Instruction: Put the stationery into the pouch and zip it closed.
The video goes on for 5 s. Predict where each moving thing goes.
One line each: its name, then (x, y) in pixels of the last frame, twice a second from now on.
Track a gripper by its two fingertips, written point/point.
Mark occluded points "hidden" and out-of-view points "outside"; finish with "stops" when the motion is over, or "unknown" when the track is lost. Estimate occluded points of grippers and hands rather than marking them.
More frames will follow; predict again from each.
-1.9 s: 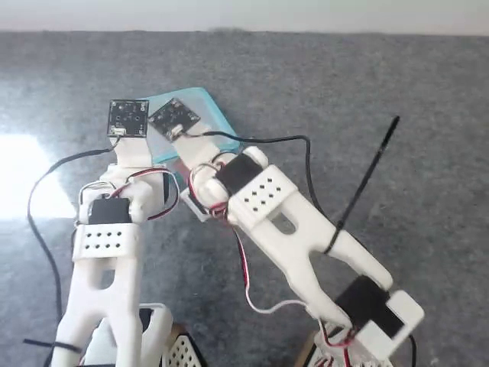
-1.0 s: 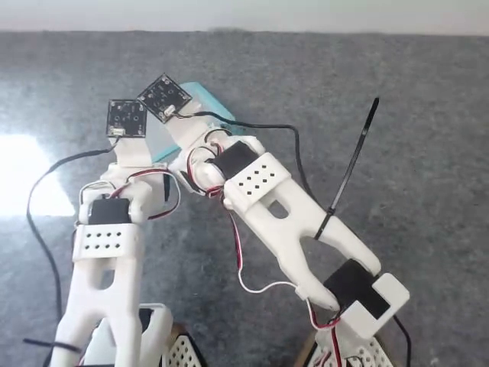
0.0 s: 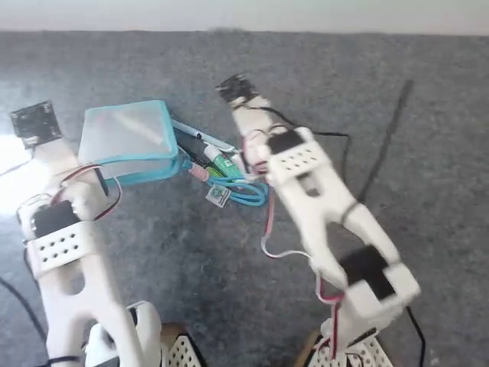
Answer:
blue-trimmed mesh pouch: (129, 142) (129, 142) (150, 140) (172, 137) (190, 135) (197, 135) (197, 133) (195, 131) (191, 140) (138, 153) (110, 158)
green and white glue stick: (225, 164) (225, 164) (234, 163) (243, 162) (246, 164) (224, 184) (204, 165) (194, 147) (195, 146) hidden hidden
black and green marker: (196, 160) (196, 160) (197, 161) (197, 162) (198, 163) hidden hidden (199, 167) (199, 167) (197, 167) (187, 163)
light blue pen: (201, 135) (201, 135) hidden hidden hidden hidden hidden hidden hidden (193, 144) (188, 143)
cream-colored pen: (139, 128) (139, 128) (158, 125) (177, 121) (193, 118) (199, 117) (200, 117) hidden (206, 121) hidden hidden
left gripper: (83, 157)/(89, 155) (83, 157)/(89, 155) (111, 157)/(116, 156) (138, 157)/(143, 156) (161, 157)/(166, 157) (167, 157)/(172, 158) (169, 158)/(174, 158) (170, 158)/(175, 158) (154, 160)/(159, 161) (87, 170)/(92, 168) (60, 179)/(66, 176)
right gripper: (231, 164)/(248, 153) (221, 175)/(239, 161) (232, 175)/(248, 163) (244, 176)/(257, 165) (248, 179)/(260, 171) (225, 196)/(236, 186) (204, 175)/(215, 166) (201, 152)/(214, 143) (236, 141)/(251, 132) (243, 168)/(257, 158) (211, 176)/(226, 164)

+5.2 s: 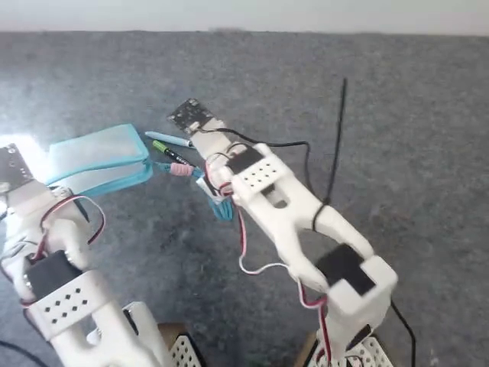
blue-trimmed mesh pouch: (99, 161) (99, 161) (99, 161) (100, 161) (102, 161) (102, 161) (116, 154) (165, 144) (177, 143) (178, 143) (165, 140)
green and white glue stick: hidden hidden hidden hidden hidden hidden hidden (160, 122) (161, 122) (162, 122) (147, 123)
black and green marker: (183, 162) (182, 165) (183, 166) (185, 169) (187, 168) (199, 172) (228, 151) (225, 187) (213, 179) (201, 157) (178, 136)
left gripper: (50, 182)/(55, 180) (50, 182)/(55, 180) (50, 182)/(55, 180) (50, 182)/(56, 179) (53, 180)/(59, 177) (53, 180)/(59, 177) (79, 171)/(84, 169) (128, 162)/(133, 162) (140, 163)/(146, 163) stops
right gripper: (199, 179)/(213, 167) (188, 182)/(202, 170) (190, 183)/(205, 171) (190, 182)/(204, 169) (188, 179)/(200, 168) (200, 179)/(206, 173) (232, 161)/(238, 156) (248, 212)/(254, 206) (234, 202)/(240, 196) (214, 173)/(219, 167) (190, 150)/(198, 142)

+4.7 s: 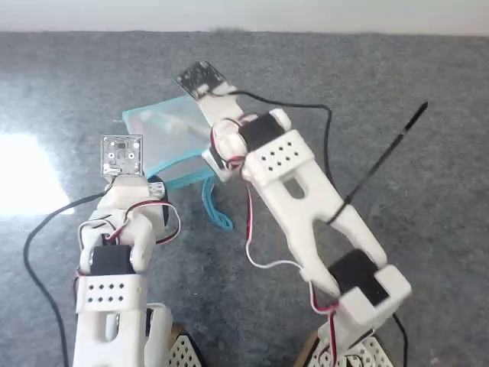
blue-trimmed mesh pouch: (178, 141) (156, 139) (173, 143) (146, 156) (117, 157) (117, 157) (118, 156) (120, 156) (129, 153) (141, 150) (145, 148)
green and white glue stick: (162, 122) (138, 125) (154, 123) (138, 131) (104, 137) (104, 137) (105, 137) (105, 136) (111, 134) (119, 131) (121, 130)
black and green marker: (191, 143) (170, 131) (185, 131) (159, 146) (129, 144) (129, 144) (130, 144) (131, 142) (140, 139) (151, 136) (155, 135)
light blue pen: hidden hidden hidden (195, 143) (189, 141) (189, 141) (204, 140) (220, 139) (234, 154) (248, 173) (231, 201)
cream-colored pen: (184, 126) hidden (177, 126) (160, 141) (131, 142) (131, 142) (132, 142) (133, 141) (141, 137) (150, 133) (154, 131)
left gripper: (143, 166)/(148, 166) (141, 166)/(146, 166) (143, 167)/(148, 167) (96, 173)/(102, 171) (70, 177)/(75, 175) (70, 177)/(75, 175) (71, 176)/(77, 174) (74, 175)/(79, 173) (89, 173)/(94, 171) (108, 171)/(113, 170) (115, 170)/(121, 169)
right gripper: (205, 154)/(211, 148) (180, 147)/(189, 138) (226, 151)/(238, 141) (241, 168)/(254, 158) (208, 154)/(221, 144) (203, 154)/(215, 141) (212, 150)/(222, 140) (224, 147)/(230, 140) (242, 166)/(248, 160) (262, 192)/(269, 185) (258, 224)/(263, 217)

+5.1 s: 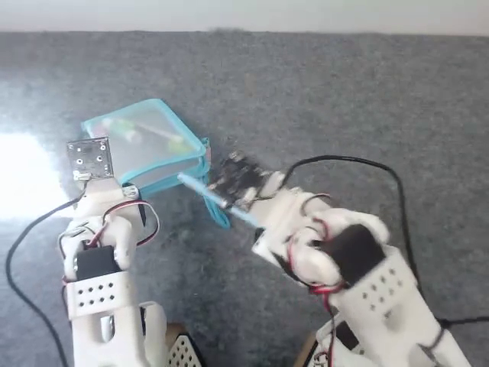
blue-trimmed mesh pouch: (145, 148) (145, 148) (144, 147) (142, 144) (145, 146) (149, 151) (132, 135) (132, 137) (133, 141) (133, 142) (134, 147)
green and white glue stick: (121, 130) (121, 130) (121, 130) (119, 129) (121, 129) (122, 147) (104, 126) (105, 128) (107, 132) (108, 133) (111, 138)
black and green marker: (155, 135) (154, 135) (151, 135) hidden (151, 135) (165, 148) (153, 135) (153, 137) (154, 141) (154, 141) (159, 146)
light blue pen: (225, 205) (203, 186) (175, 158) (153, 144) (146, 140) (150, 149) (137, 132) (137, 134) (139, 138) (139, 139) (141, 143)
left gripper: (115, 170)/(121, 169) (115, 170)/(121, 169) (116, 169)/(121, 168) (118, 168)/(123, 167) (116, 168)/(122, 167) (93, 148)/(99, 147) (63, 122)/(71, 122) (62, 122)/(71, 122) (63, 125)/(72, 125) (63, 125)/(72, 125) (67, 130)/(75, 130)
right gripper: (255, 229)/(261, 222) (218, 202)/(224, 195) (185, 173)/(192, 165) (157, 158)/(165, 150) (166, 142)/(179, 131) (286, 118)/(303, 111) (265, 165)/(280, 155) (239, 175)/(255, 163) (212, 182)/(231, 168) (194, 182)/(208, 168) (190, 175)/(198, 167)

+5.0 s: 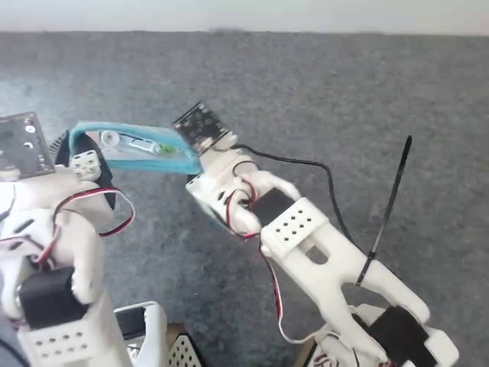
blue-trimmed mesh pouch: (134, 148) (148, 155) (172, 161) (210, 155) (224, 155) (210, 161) (193, 168) (192, 168) (192, 167) (196, 166) (196, 168)
green and white glue stick: (111, 138) (132, 154) (172, 158) hidden hidden hidden (176, 168) stops
black and green marker: (159, 146) (170, 153) (196, 161) hidden hidden hidden hidden hidden hidden (209, 166) (206, 171)
light blue pen: (141, 144) (156, 157) (181, 159) hidden hidden hidden hidden hidden hidden (187, 170) (186, 171)
left gripper: (67, 131)/(75, 131) (86, 148)/(92, 146) (106, 148)/(112, 148) (147, 163)/(153, 164) (153, 166)/(159, 167) (145, 159)/(151, 161) (138, 153)/(144, 155) stops
right gripper: (190, 174)/(198, 167) (212, 155)/(217, 150) (224, 169)/(229, 163) (216, 181)/(221, 175) (196, 199)/(202, 193) (212, 206)/(240, 180) (231, 205)/(284, 159) (229, 192)/(285, 143) (227, 183)/(279, 125) (235, 183)/(284, 114) (235, 189)/(270, 122)

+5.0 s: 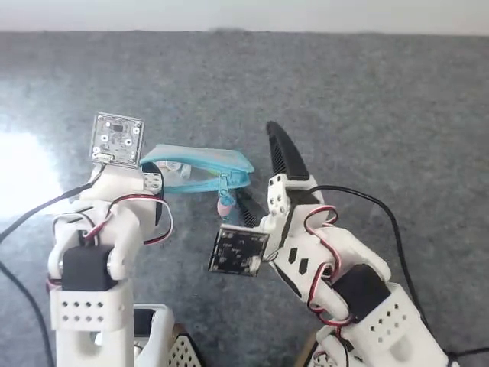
blue-trimmed mesh pouch: (196, 168) (196, 169) (195, 171) (196, 171) (200, 140) (203, 125) (205, 135) (203, 140) (200, 147) (199, 151) (197, 154)
left gripper: (140, 156)/(146, 158) (140, 157)/(146, 159) (141, 157)/(147, 159) (134, 151)/(154, 156) (131, 163)/(188, 174) (177, 177)/(241, 200) (199, 169)/(234, 178) (205, 163)/(212, 163) (174, 153)/(181, 153) (135, 145)/(142, 145) (96, 138)/(102, 137)
right gripper: (235, 189)/(270, 122) (208, 186)/(241, 120) (217, 178)/(225, 170) (222, 179)/(228, 172) (227, 157)/(232, 151) (226, 145)/(231, 139) (230, 154)/(236, 148) (230, 160)/(235, 154) (228, 167)/(234, 161) stops

